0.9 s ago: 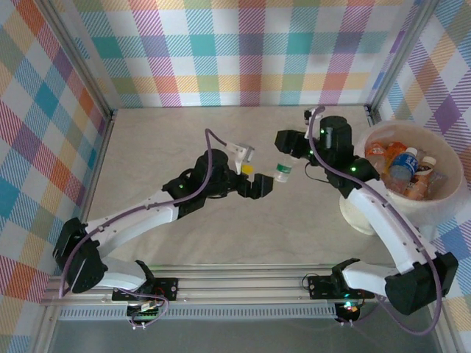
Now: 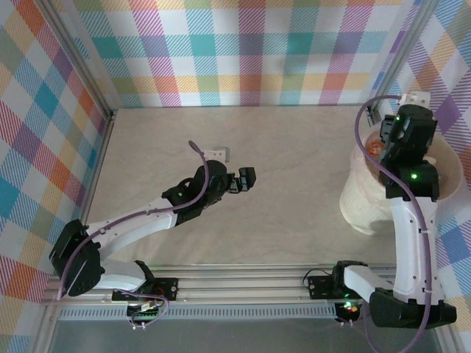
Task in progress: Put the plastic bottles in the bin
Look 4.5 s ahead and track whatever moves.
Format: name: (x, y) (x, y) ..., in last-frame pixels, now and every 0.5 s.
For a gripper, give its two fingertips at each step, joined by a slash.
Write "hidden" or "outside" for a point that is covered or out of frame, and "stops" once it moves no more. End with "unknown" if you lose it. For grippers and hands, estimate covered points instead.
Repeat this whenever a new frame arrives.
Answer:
robot's left gripper: (224, 169)/(250, 170) (232, 168)/(257, 167) (230, 169)/(256, 167) (228, 169)/(254, 167) (220, 166)/(246, 164) (169, 164)/(198, 155) (111, 198)/(137, 184) (132, 188)/(158, 182) (145, 179)/(170, 176) (143, 177)/(169, 174)
robot's right gripper: (405, 117)/(429, 120) (442, 141)/(466, 144) (427, 149)/(464, 155) (408, 131)/(447, 140) (358, 122)/(393, 125) (293, 139)/(319, 136) (295, 175)/(320, 172) (308, 179)/(332, 177) (308, 171)/(332, 168) (310, 169)/(334, 167)

